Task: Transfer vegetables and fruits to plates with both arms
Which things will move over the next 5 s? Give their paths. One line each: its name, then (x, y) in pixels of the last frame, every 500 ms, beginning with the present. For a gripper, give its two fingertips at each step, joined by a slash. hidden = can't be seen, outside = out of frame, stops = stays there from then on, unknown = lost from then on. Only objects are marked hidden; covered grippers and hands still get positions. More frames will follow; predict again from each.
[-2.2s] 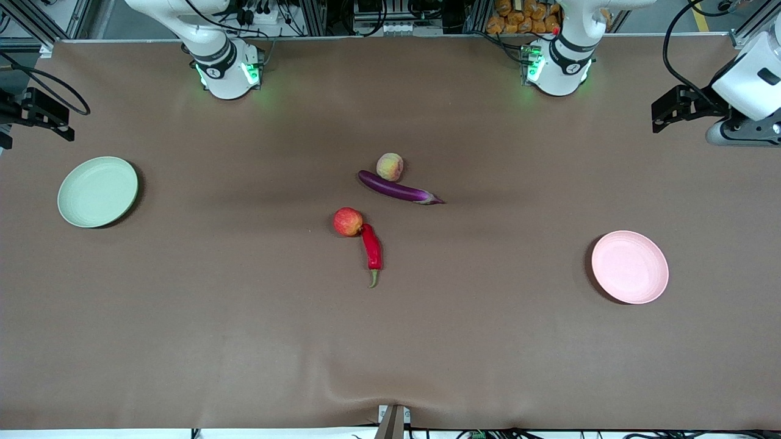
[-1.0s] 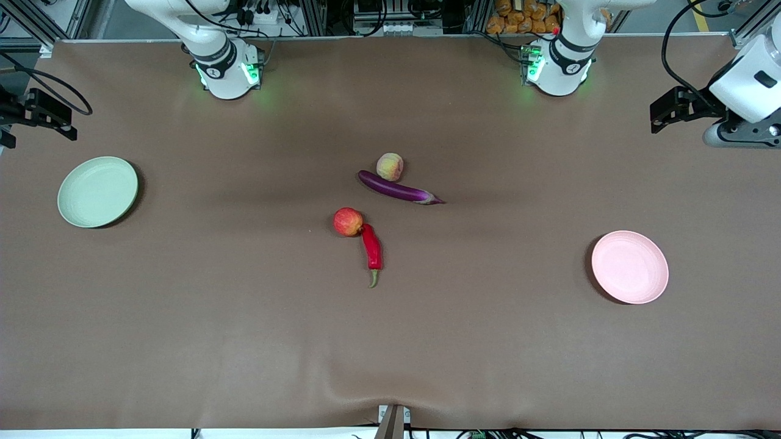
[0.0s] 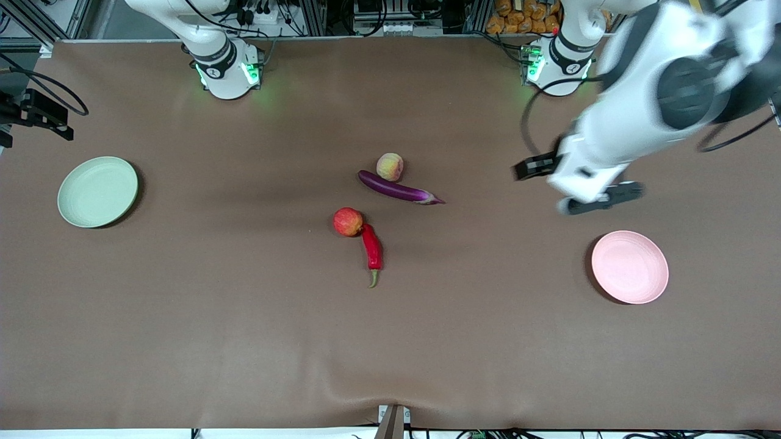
purple eggplant: (399, 189) (399, 189) (399, 189) (399, 189) (399, 189) (399, 189) (399, 189) (427, 205) (460, 224) (503, 241) (569, 250)
robot's left gripper: (523, 175)/(566, 164) (443, 178)/(479, 161) (417, 198)/(443, 177) (402, 211)/(423, 188) (401, 213)/(419, 188) (400, 208)/(415, 182) (400, 203)/(412, 182) (403, 202)/(408, 192) (426, 208)/(426, 208) (538, 258)/(538, 258) (598, 270)/(598, 270)
robot's right gripper: (14, 143)/(71, 136) (14, 143)/(70, 136) (15, 143)/(71, 136) (16, 143)/(72, 136) (17, 143)/(73, 136) (17, 144)/(73, 136) (18, 144)/(73, 136) (17, 144)/(73, 136) (27, 152)/(81, 144) (73, 183)/(120, 174) (173, 196)/(211, 201)

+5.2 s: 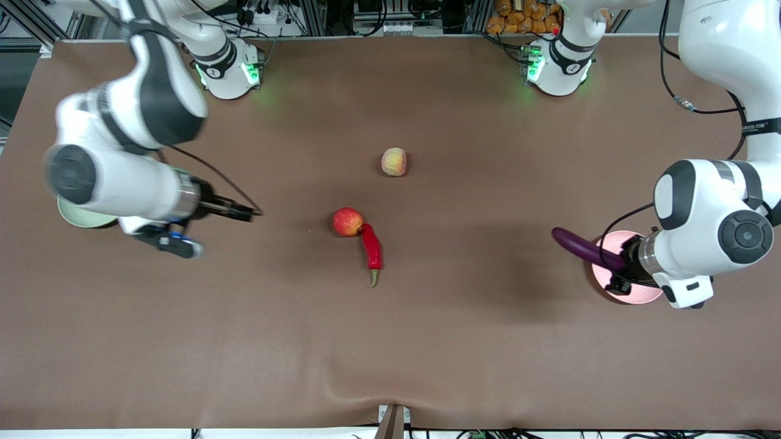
purple eggplant: (593, 254) (610, 254) (621, 255) hidden hidden hidden hidden (635, 262) stops
red pomegranate: (348, 222) (348, 222) (348, 222) (348, 222) (348, 222) (348, 222) (348, 222) (348, 222) (337, 221) (239, 213) (151, 201)
robot's left gripper: (611, 270)/(611, 270) (627, 271)/(627, 271) (646, 272)/(646, 272) (656, 272)/(656, 272) (648, 274)/(650, 274) (638, 280)/(660, 273) (631, 286)/(666, 274) (636, 286)/(673, 272) (616, 286)/(649, 265) (574, 284)/(605, 263) (447, 236)/(479, 220)
robot's right gripper: (213, 200)/(249, 212) (292, 226)/(319, 248) (322, 224)/(345, 247) (332, 212)/(355, 235) (331, 210)/(353, 232) (330, 210)/(352, 232) (333, 208)/(355, 231) (337, 209)/(357, 229) (325, 210)/(346, 229) (221, 209)/(252, 220) (130, 199)/(163, 202)

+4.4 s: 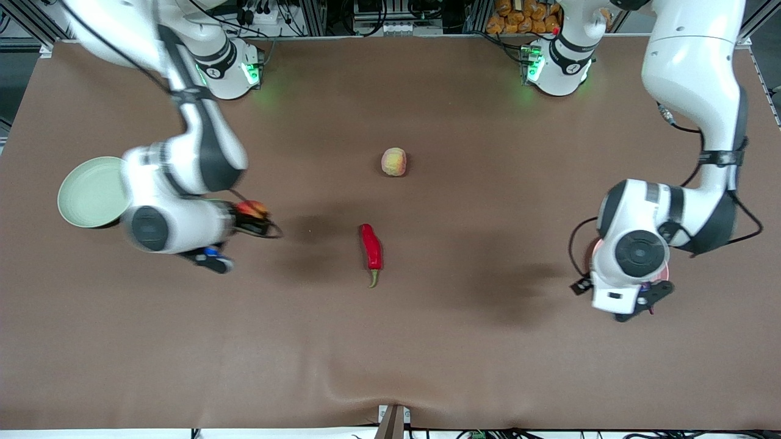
red pomegranate: (250, 215) (163, 203) (102, 187) (80, 178) (79, 186) (80, 187) hidden hidden hidden (81, 187) (81, 187)
red chili pepper: (371, 251) (371, 251) (371, 251) (371, 251) (371, 251) (371, 251) (399, 253) (430, 254) (464, 257) (562, 275) (591, 278)
robot's left gripper: (584, 285)/(615, 264) (461, 243)/(493, 227) (385, 222)/(417, 207) (361, 244)/(391, 230) (354, 250)/(383, 237) (360, 255)/(386, 244) (363, 255)/(375, 250) (369, 250)/(381, 242) (458, 267)/(466, 254) (562, 284)/(567, 268) (589, 286)/(596, 271)
robot's right gripper: (238, 209)/(267, 222) (138, 199)/(172, 204) (79, 184)/(109, 184) (62, 172)/(90, 171) (63, 186)/(91, 184) (64, 189)/(94, 185) (39, 195)/(68, 186) (70, 192)/(99, 189) (140, 191)/(170, 199) (218, 193)/(250, 207) (299, 185)/(328, 202)

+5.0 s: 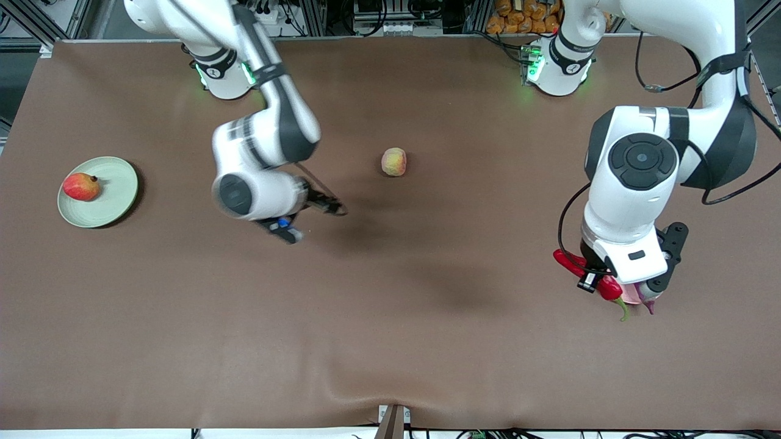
red chili pepper: (592, 278) (589, 276) (589, 274) (599, 271) (604, 273) (608, 275) (613, 277) stops
yellow-pink peach: (394, 161) (394, 161) (394, 161) (385, 163) (321, 174) (258, 184) (186, 194) (113, 198) (97, 200) (103, 202) (105, 202)
robot's left gripper: (588, 286)/(595, 271) (586, 285)/(593, 270) (580, 282)/(590, 269) (589, 277)/(602, 270) (595, 271)/(609, 265) (607, 275)/(620, 268) (610, 285)/(621, 278) (617, 282)/(629, 274) (615, 286)/(640, 269) (624, 295)/(654, 273) (620, 268)/(657, 250)
robot's right gripper: (304, 184)/(333, 201) (356, 169)/(386, 179) (374, 162)/(403, 170) (379, 159)/(405, 165) (368, 169)/(388, 177) (283, 188)/(307, 196) (175, 202)/(201, 204) (91, 203)/(116, 200) (78, 205)/(102, 201) (87, 205)/(113, 200) (82, 207)/(112, 198)

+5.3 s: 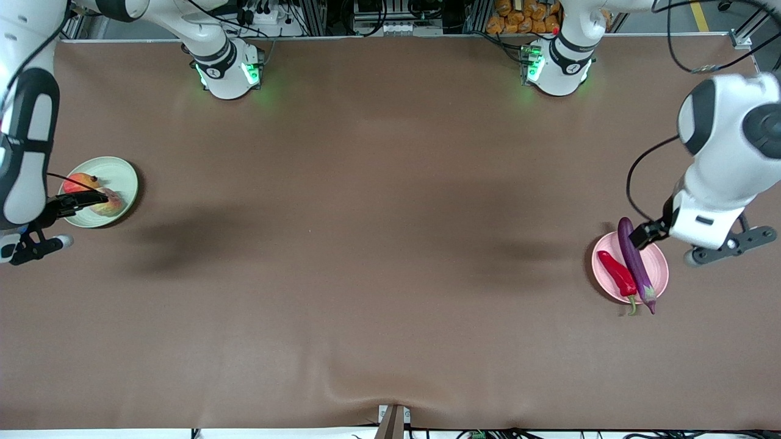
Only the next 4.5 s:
robot's left gripper: (640, 247)/(682, 232) (629, 205)/(677, 198) (647, 157)/(700, 158) (643, 139)/(696, 145) (662, 142)/(715, 145) (671, 147)/(725, 148) (669, 149)/(722, 148) (667, 149)/(720, 150) (669, 148)/(722, 148) (677, 140)/(730, 139)
robot's right gripper: (75, 211)/(105, 198) (108, 218)/(145, 209) (46, 217)/(92, 208) (14, 178)/(69, 171) (26, 147)/(76, 143) outside/(48, 134) outside/(47, 140) outside/(48, 141) outside/(50, 141) (13, 142)/(65, 138)

